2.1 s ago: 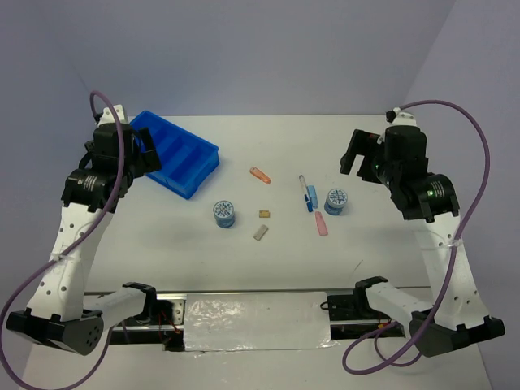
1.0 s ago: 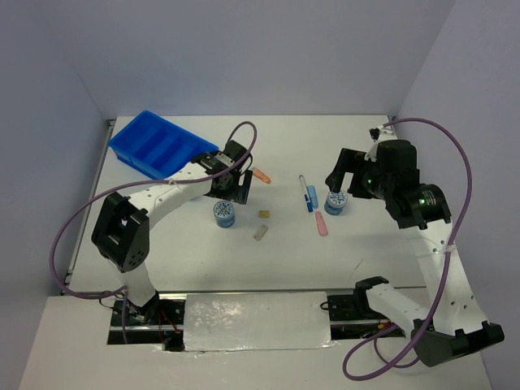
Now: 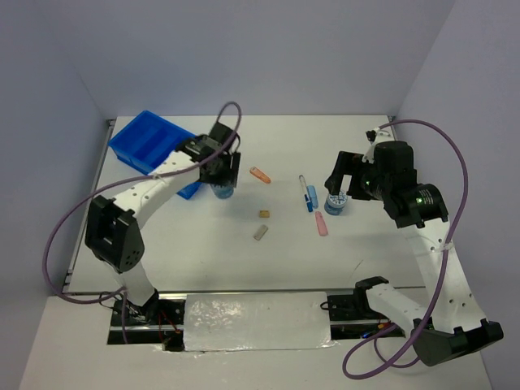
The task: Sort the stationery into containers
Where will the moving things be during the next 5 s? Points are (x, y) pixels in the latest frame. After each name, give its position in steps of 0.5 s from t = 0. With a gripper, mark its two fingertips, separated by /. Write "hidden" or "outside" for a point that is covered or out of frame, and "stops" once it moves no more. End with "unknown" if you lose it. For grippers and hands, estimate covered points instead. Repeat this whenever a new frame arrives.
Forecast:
blue jar with patterned lid: (222, 185) (192, 141) (197, 152) (199, 156) (200, 159) hidden (200, 159) stops
blue jar with patterned lid: (336, 202) (336, 202) (336, 202) (336, 202) (335, 202) (324, 196) (260, 175) (194, 161) (181, 159) (182, 170) (182, 171)
robot's left gripper: (210, 182)/(230, 184) (181, 135)/(201, 133) (186, 147)/(206, 144) (184, 152)/(208, 149) (185, 149)/(212, 147) (184, 166)/(211, 166) (154, 155)/(182, 143) (125, 156)/(153, 139) (122, 160)/(150, 145) (123, 162)/(151, 146) (131, 164)/(159, 150)
robot's right gripper: (327, 183)/(356, 186) (327, 179)/(356, 183) (327, 181)/(356, 184) (324, 184)/(353, 187) (323, 195)/(348, 200) (325, 195)/(344, 199) (241, 162)/(259, 162) (183, 161)/(201, 161) (175, 147)/(192, 148) (173, 160)/(196, 160) (184, 153)/(208, 151)

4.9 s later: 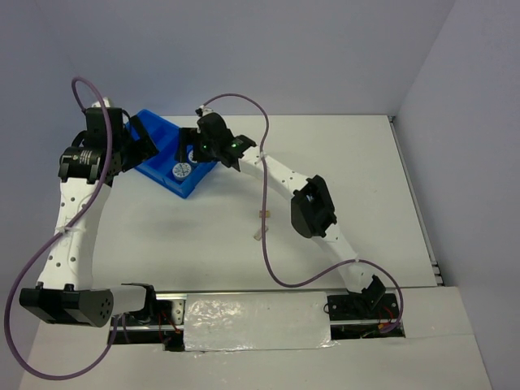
orange highlighter: hidden (260, 175) (260, 175) (260, 175) (258, 179) (258, 180) (202, 153) (174, 148) (176, 154) stops
robot's left gripper: (124, 164)/(152, 149) (207, 174)/(233, 173) (240, 172)/(262, 164) (251, 177)/(269, 169) (256, 179)/(263, 176) (252, 188)/(259, 188) (204, 143)/(212, 142) (170, 146)/(177, 144) (159, 152)/(182, 145) (243, 170)/(268, 176) (238, 174)/(264, 177)
robot's right gripper: (175, 158)/(199, 157) (305, 127)/(333, 137) (316, 202)/(345, 207) (316, 205)/(345, 206) (316, 206)/(344, 205) (309, 207)/(336, 205) (306, 202)/(334, 200) (305, 203)/(331, 200) (302, 204)/(328, 202) (312, 208)/(338, 211) (315, 228)/(334, 230)

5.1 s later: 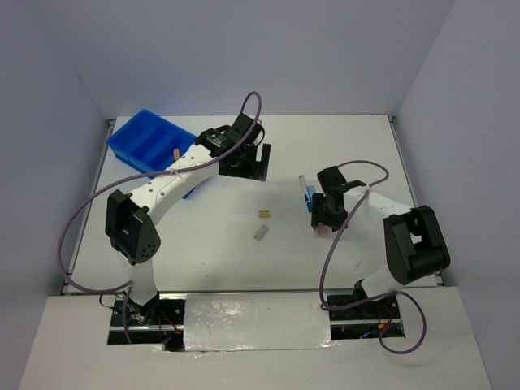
pink highlighter: (321, 223) (315, 216) (282, 192) hidden (196, 149) (171, 150) (180, 152) hidden hidden hidden hidden
light blue highlighter: (313, 197) (313, 197) (313, 197) (313, 197) (313, 197) (313, 197) (313, 197) (313, 197) (314, 196) (306, 196) (263, 183)
white marker with blue cap: (305, 193) (305, 193) (305, 193) (305, 193) (305, 193) (305, 193) (305, 193) (305, 193) (287, 196) (271, 197) (271, 197)
robot's left gripper: (236, 175)/(262, 179) (246, 184)/(271, 186) (272, 177)/(293, 170) (277, 178)/(279, 178) (191, 140)/(191, 140) (160, 143)/(177, 143) (155, 146)/(180, 142) (174, 167)/(200, 165) (175, 167)/(201, 166) (192, 163)/(218, 160) (241, 154)/(257, 144)
robot's right gripper: (315, 228)/(333, 229) (311, 221)/(318, 222) (279, 197)/(286, 197) (274, 190)/(281, 190) (286, 177)/(311, 182) (295, 184)/(320, 187) (309, 197)/(323, 199) (310, 194)/(321, 195) (312, 196)/(317, 196) (305, 195)/(311, 195) (260, 185)/(266, 183)

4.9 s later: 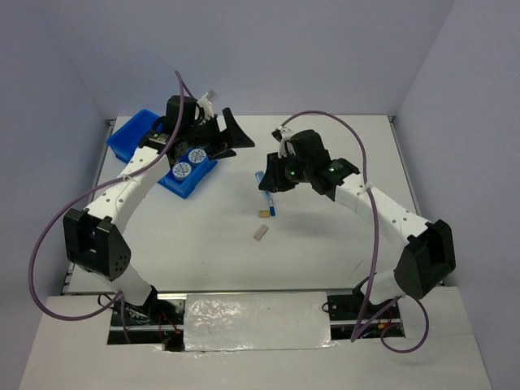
light blue highlighter: (263, 184) (261, 169) (258, 165) (198, 152) (170, 154) (167, 171) stops
white marker with blue cap: (271, 197) (271, 197) (271, 197) (271, 197) (271, 197) (271, 197) (271, 197) (271, 197) (270, 197) (267, 197) (270, 180)
small tan eraser: (264, 214) (264, 214) (264, 214) (264, 214) (264, 214) (264, 214) (264, 214) (264, 214) (259, 215) (225, 221) hidden
robot's left gripper: (236, 153)/(253, 144) (253, 156)/(266, 147) (258, 153)/(260, 152) (176, 128)/(178, 127) (160, 140)/(178, 138) (201, 149)/(227, 152) (239, 197)/(261, 200) (252, 208)/(273, 208) (268, 191)/(279, 191) (262, 194)/(269, 194) (274, 179)/(277, 179)
robot's right gripper: (262, 186)/(267, 184) (258, 170)/(264, 169) (255, 163)/(261, 162) (300, 154)/(325, 157) (300, 180)/(324, 181) (301, 183)/(324, 186) (307, 182)/(330, 184) (307, 192)/(330, 195) stops

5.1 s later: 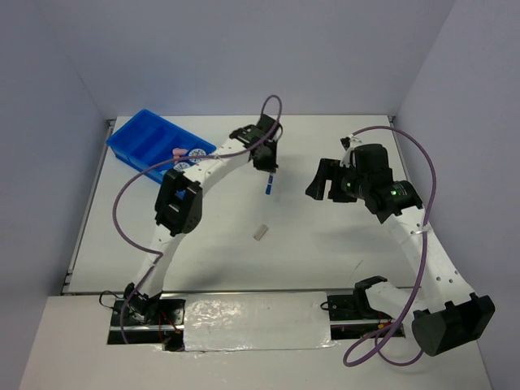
grey eraser: (261, 232) (261, 232) (261, 232) (261, 232) (261, 232) (261, 232) (256, 228) (238, 212) (227, 193) hidden (182, 139)
robot's left gripper: (270, 170)/(273, 170) (166, 99)/(170, 100) (162, 119)/(165, 120) (146, 126)/(156, 127) (142, 118)/(166, 113) (133, 140)/(152, 123) (142, 169)/(167, 157) (190, 183)/(208, 172) (215, 187)/(224, 175) (220, 177)/(220, 177) (188, 135)/(188, 135)
robot's right gripper: (307, 191)/(329, 193) (301, 190)/(320, 191) (296, 196)/(314, 196) (293, 199)/(311, 200) (273, 206)/(296, 203) (250, 218)/(273, 218) (261, 237)/(268, 238) (239, 220)/(243, 220) (224, 199)/(229, 198) (217, 191)/(221, 190) (250, 173)/(265, 171)

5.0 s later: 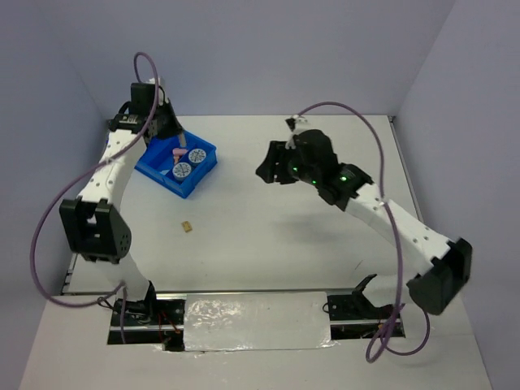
grey eraser: (182, 139) (128, 130) hidden (137, 145) (137, 145) (137, 145) (137, 145) (137, 145) hidden (137, 145) (137, 145)
small tan eraser: (187, 227) (187, 227) (187, 227) (187, 227) (187, 227) (187, 227) (187, 227) (187, 227) hidden hidden (139, 139)
robot's left gripper: (181, 131)/(181, 131) (124, 120)/(124, 120) (118, 121)/(130, 114) (121, 130)/(141, 115) (163, 212)/(187, 197) (175, 241)/(197, 227) (171, 233)/(191, 222) (184, 228)/(187, 226) (131, 154)/(134, 151) (119, 127)/(122, 125) (119, 122)/(130, 113)
robot's right gripper: (256, 172)/(271, 170) (282, 207)/(298, 203) (277, 216)/(293, 212) (262, 209)/(278, 206) (264, 205)/(280, 203) (274, 211)/(291, 208) (285, 219)/(301, 216) (287, 220)/(304, 217) (286, 216)/(302, 213) (289, 218)/(306, 215) (290, 219)/(307, 216)

